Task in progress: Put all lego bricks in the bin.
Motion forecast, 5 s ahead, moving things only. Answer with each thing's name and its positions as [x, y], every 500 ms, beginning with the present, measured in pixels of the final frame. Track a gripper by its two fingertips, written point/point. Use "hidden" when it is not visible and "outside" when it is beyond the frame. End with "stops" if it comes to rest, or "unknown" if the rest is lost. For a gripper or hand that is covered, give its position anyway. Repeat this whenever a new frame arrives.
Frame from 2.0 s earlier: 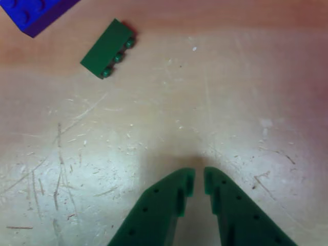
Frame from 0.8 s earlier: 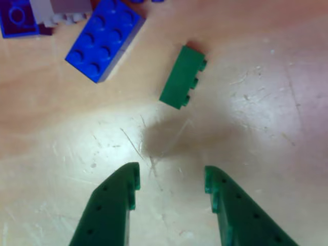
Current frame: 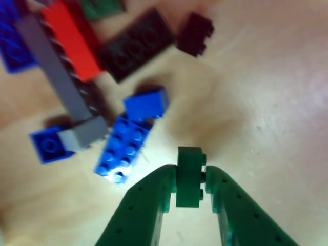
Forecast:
green 1x3 brick: [190, 177] [190, 178] [172, 122] hidden hidden hidden hidden [86, 150] [122, 143] [50, 175] hidden
blue 2x4 brick: [123, 150] [288, 121] hidden [187, 110] [205, 132] [180, 154] [170, 173] [186, 178] [149, 178] [75, 177] hidden
light gray 2x2 brick: [83, 134] [269, 105] hidden [154, 87] [182, 107] [152, 134] [95, 151] [223, 138] [280, 161] [185, 150] [133, 126]
blue 2x2 brick: [51, 145] [243, 105] [325, 138] [170, 100] [134, 114] [110, 141] [52, 164] [200, 140] [252, 159] [155, 153] [82, 121]
blue 2x2 brick: [147, 105] [318, 98] hidden [239, 73] [265, 106] [241, 139] [208, 131] [281, 137] hidden [257, 148] [249, 129]
black 1x2 brick: [195, 34] hidden hidden [309, 14] hidden [313, 78] [250, 73] [304, 117] hidden [286, 121] [300, 86]
black 2x4 brick: [136, 46] [322, 60] hidden [254, 9] [282, 43] [252, 76] [178, 84] [270, 113] hidden [244, 119] [236, 82]
blue 2x4 brick: [11, 36] [249, 29] hidden hidden [158, 3] [97, 20] [9, 59] [201, 88] [264, 103] [151, 85] [76, 12]
dark gray 2x6 brick: [57, 69] [274, 60] hidden [158, 18] [185, 33] [143, 54] [54, 72] [220, 100] [283, 119] [178, 102] [125, 45]
red 2x4 brick: [73, 39] [291, 47] hidden [190, 0] [220, 23] [182, 52] [98, 73] [237, 102] hidden [202, 106] [168, 55]
green 2x2 brick: [100, 2] [314, 25] hidden hidden [283, 0] [226, 9] [133, 19] [256, 84] hidden [228, 79] [216, 14]
gray 2x4 brick: hidden [276, 2] hidden hidden hidden hidden [54, 0] [226, 59] hidden [198, 74] hidden
red 2x2 brick: hidden hidden hidden hidden hidden hidden hidden [214, 37] hidden [183, 49] hidden
green gripper: [176, 166]/[207, 167] [176, 166]/[207, 167] [73, 169]/[206, 167] [93, 166]/[206, 167] [113, 164]/[206, 167] [122, 163]/[206, 167] [147, 164]/[206, 166] [165, 165]/[207, 167] [142, 165]/[207, 167] [98, 165]/[206, 167] [91, 166]/[206, 167]

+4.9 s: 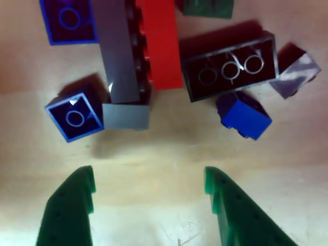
light gray 2x2 brick: [127, 115] [160, 172] [183, 182] [170, 198] [176, 196] [183, 194] hidden hidden hidden hidden hidden
blue 2x2 brick: [75, 114] [109, 152] [143, 157] [151, 162] [222, 150] [293, 139] [272, 136] [191, 138] [147, 144] [157, 164] [169, 177]
blue 2x2 brick: [244, 116] [269, 183] [301, 199] [293, 206] hidden hidden hidden [286, 133] [296, 141] [299, 176] [301, 200]
black 1x2 brick: [296, 71] [315, 143] hidden hidden hidden hidden hidden [324, 92] [327, 85] hidden hidden
black 2x4 brick: [230, 68] [262, 137] [299, 156] [284, 161] hidden hidden hidden [273, 92] [280, 95] [289, 126] [297, 148]
blue 2x4 brick: [67, 0] [115, 59] [170, 71] [146, 91] [218, 88] [290, 84] [254, 81] [146, 78] [75, 90] [83, 116] [88, 126]
dark gray 2x6 brick: [117, 33] [160, 94] [209, 108] [188, 123] hidden hidden hidden [155, 82] [145, 89] [156, 112] [164, 121]
red 2x4 brick: [160, 42] [201, 109] [246, 123] [226, 130] hidden hidden hidden [202, 95] [201, 101] [214, 120] [224, 129]
green 2x2 brick: [208, 0] [249, 69] [296, 89] [272, 98] hidden hidden hidden [220, 55] [216, 57] [235, 84] [251, 102]
gray 2x4 brick: hidden [192, 5] [249, 23] [214, 37] hidden hidden hidden [165, 0] [148, 0] [154, 29] [164, 45]
red 2x2 brick: hidden hidden hidden hidden hidden hidden hidden [109, 0] [82, 0] [93, 31] [102, 44]
green gripper: [91, 166]/[206, 167] [91, 166]/[206, 167] [121, 164]/[207, 168] [133, 163]/[207, 168] [146, 164]/[207, 168] [158, 165]/[207, 168] [153, 165]/[206, 167] [135, 164]/[206, 167] [144, 163]/[206, 167] [139, 163]/[206, 168] [143, 163]/[207, 168]

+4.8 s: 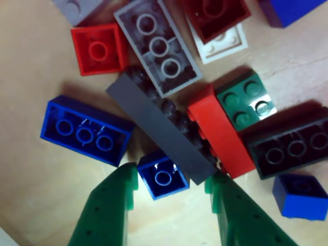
green 1x3 brick: hidden hidden hidden [179, 138] [201, 94] hidden hidden [55, 200] [134, 123] hidden hidden
blue 2x4 brick: hidden hidden hidden [212, 147] [238, 112] hidden hidden hidden [224, 88] hidden hidden
light gray 2x2 brick: hidden hidden hidden [158, 196] [162, 170] hidden hidden hidden [150, 151] hidden hidden
blue 2x2 brick: [163, 175] [177, 179] [186, 181] [180, 149] [172, 101] hidden hidden [18, 195] [94, 111] hidden hidden
blue 2x2 brick: [300, 197] [302, 204] [303, 208] hidden hidden [146, 149] [167, 165] [181, 177] [185, 179] hidden hidden
black 1x2 brick: hidden hidden hidden hidden hidden [180, 108] [212, 117] [273, 110] hidden hidden [137, 114]
black 2x4 brick: [295, 145] [302, 152] [306, 157] hidden hidden [132, 106] [153, 113] [225, 104] hidden hidden [91, 108]
blue 2x4 brick: [87, 131] [88, 119] [159, 99] [265, 79] hidden [0, 112] hidden [136, 71] hidden hidden hidden
dark gray 2x6 brick: [163, 126] [165, 113] [222, 95] [305, 80] hidden [22, 95] [18, 92] [116, 76] hidden hidden [0, 90]
red 2x4 brick: [221, 132] [228, 124] [270, 107] [327, 88] hidden [61, 87] [65, 85] [159, 77] hidden hidden [27, 82]
green 2x2 brick: [245, 101] [259, 104] [266, 107] hidden hidden [93, 73] [105, 69] [188, 67] hidden hidden [59, 72]
gray 2x4 brick: [158, 46] [172, 43] [235, 45] [317, 51] hidden [11, 37] [7, 22] [115, 25] hidden hidden hidden
red 2x2 brick: [100, 50] [106, 36] [180, 34] [286, 44] hidden hidden hidden [150, 18] hidden hidden hidden
green gripper: [136, 163]/[207, 168] [154, 164]/[207, 167] [165, 165]/[207, 167] [134, 166]/[207, 167] [98, 166]/[206, 167] [115, 164]/[206, 167] [133, 163]/[206, 166] [157, 164]/[207, 166] [160, 165]/[207, 167] [139, 165]/[206, 167] [109, 164]/[206, 167]

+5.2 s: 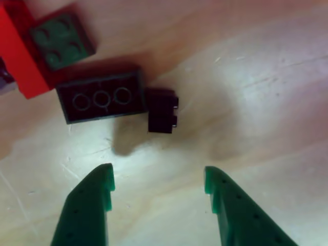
green 1x3 brick: hidden hidden [95, 212] [161, 105] hidden hidden hidden hidden [191, 116] hidden hidden
blue 2x4 brick: hidden hidden hidden [210, 124] hidden hidden hidden hidden [238, 137] hidden hidden
light gray 2x2 brick: hidden hidden hidden [135, 189] hidden hidden hidden hidden [167, 189] hidden hidden
blue 2x2 brick: hidden hidden [65, 206] [126, 92] hidden hidden hidden hidden [166, 96] hidden hidden
blue 2x2 brick: hidden hidden hidden [180, 178] hidden hidden hidden hidden [210, 187] hidden hidden
black 1x2 brick: [162, 111] [177, 165] [191, 170] [189, 130] hidden hidden hidden hidden hidden hidden hidden
black 2x4 brick: [101, 96] [119, 149] [281, 140] hidden [193, 85] [155, 135] [160, 170] [166, 174] [166, 174] hidden hidden
blue 2x4 brick: hidden hidden [177, 115] hidden [20, 32] hidden hidden [0, 134] hidden hidden hidden
dark gray 2x6 brick: hidden [0, 105] [212, 112] hidden [85, 28] [27, 84] [31, 108] [40, 134] hidden hidden hidden
red 2x4 brick: [22, 49] [42, 104] [240, 119] hidden [131, 46] [80, 96] [94, 131] [113, 126] hidden hidden hidden
green 2x2 brick: [61, 41] [85, 96] [259, 116] hidden [162, 42] [120, 90] [133, 121] [152, 133] hidden hidden hidden
gray 2x4 brick: hidden [0, 26] [220, 82] hidden [97, 0] [35, 18] [50, 45] [55, 61] hidden hidden hidden
red 2x2 brick: hidden hidden [192, 77] hidden hidden hidden [0, 20] [3, 54] hidden hidden hidden
green gripper: [112, 163]/[206, 167] [159, 165]/[206, 166] [176, 166]/[207, 167] [89, 168]/[206, 167] [166, 167]/[206, 168] [141, 165]/[206, 167] [99, 166]/[206, 167] [121, 165]/[208, 167] [123, 164]/[208, 168] [121, 164]/[207, 167] [120, 164]/[207, 167]

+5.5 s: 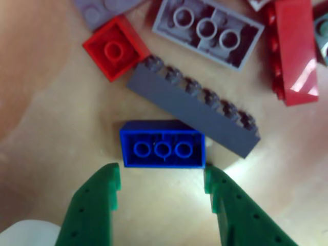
green 1x3 brick: hidden hidden [163, 215] [224, 105] hidden hidden hidden hidden [216, 179] [205, 200] hidden
blue 2x4 brick: hidden hidden hidden [284, 114] hidden hidden hidden hidden [261, 195] [253, 204] hidden
light gray 2x2 brick: hidden hidden hidden [215, 191] hidden hidden hidden hidden [199, 236] hidden hidden
blue 2x2 brick: hidden hidden [131, 209] [192, 88] hidden hidden hidden hidden [194, 165] [179, 190] hidden
black 1x2 brick: hidden hidden hidden [236, 176] hidden hidden hidden hidden [217, 234] hidden hidden
black 2x4 brick: hidden hidden hidden [247, 144] hidden hidden hidden hidden [237, 202] hidden hidden
blue 2x4 brick: [163, 145] [166, 167] [170, 174] [181, 152] hidden hidden hidden hidden [206, 214] [208, 235] hidden
dark gray 2x6 brick: [194, 107] [201, 109] [247, 88] hidden [164, 133] [166, 113] [180, 136] [191, 163] [197, 166] [206, 172] hidden
red 2x4 brick: [293, 51] [277, 70] [303, 67] hidden [214, 122] [248, 132] [274, 150] [287, 163] hidden hidden hidden
green 2x2 brick: [327, 35] [312, 59] [327, 63] hidden [240, 120] [278, 143] [291, 177] [291, 202] hidden hidden hidden
gray 2x4 brick: [208, 30] [211, 50] [258, 46] hidden [178, 97] [214, 72] [236, 84] [246, 104] hidden hidden hidden
red 2x2 brick: [116, 48] [139, 61] [205, 49] hidden [131, 90] [143, 28] [157, 28] [166, 47] hidden [275, 26] [163, 65]
green gripper: [118, 163]/[206, 166] [123, 163]/[207, 166] [120, 164]/[207, 167] [111, 166]/[206, 167] [169, 165]/[206, 167] [148, 164]/[206, 167] [159, 165]/[207, 167] [176, 165]/[207, 167] [133, 167]/[206, 167] [79, 168]/[206, 167] [102, 166]/[206, 167]

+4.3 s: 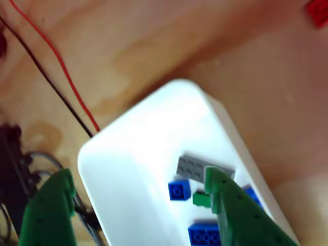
green 1x3 brick: [205, 200] hidden hidden hidden [173, 203] [183, 181] [192, 161] hidden hidden hidden [161, 130]
blue 2x4 brick: [253, 204] hidden hidden hidden [210, 214] [229, 190] [245, 170] hidden hidden hidden [224, 152]
light gray 2x2 brick: hidden hidden hidden hidden hidden hidden [204, 239] hidden hidden hidden [143, 227]
blue 2x2 brick: [179, 190] hidden hidden hidden [152, 194] [158, 173] [163, 156] hidden hidden hidden [77, 101]
black 1x2 brick: hidden hidden hidden hidden hidden hidden [221, 234] hidden hidden hidden [169, 219]
black 2x4 brick: hidden hidden hidden hidden [194, 233] [213, 214] [229, 199] hidden hidden hidden [192, 182]
blue 2x4 brick: [208, 235] hidden hidden hidden [172, 234] [186, 220] [198, 208] hidden hidden hidden [148, 187]
dark gray 2x6 brick: [206, 172] hidden hidden hidden hidden hidden [192, 127] hidden hidden hidden [170, 79]
red 2x4 brick: hidden hidden hidden [152, 147] [153, 147] [160, 177] [166, 201] hidden hidden hidden [98, 171]
green 2x2 brick: hidden hidden hidden [186, 174] [186, 174] [192, 179] [197, 182] hidden hidden hidden [157, 156]
gray 2x4 brick: hidden hidden hidden [113, 113] [280, 71] hidden hidden [149, 63] [144, 79] [138, 99] [132, 119]
red 2x2 brick: [320, 11] [208, 49] [96, 87] [44, 109] [232, 65] hidden hidden [73, 23] hidden hidden hidden
green gripper: [69, 169]/[206, 167] [93, 167]/[206, 167] [116, 165]/[207, 167] [135, 163]/[207, 167] [136, 164]/[207, 167] [93, 168]/[206, 167] [65, 170]/[206, 167] [88, 166]/[206, 167] [91, 166]/[206, 167] [89, 166]/[206, 167] [87, 167]/[206, 167]

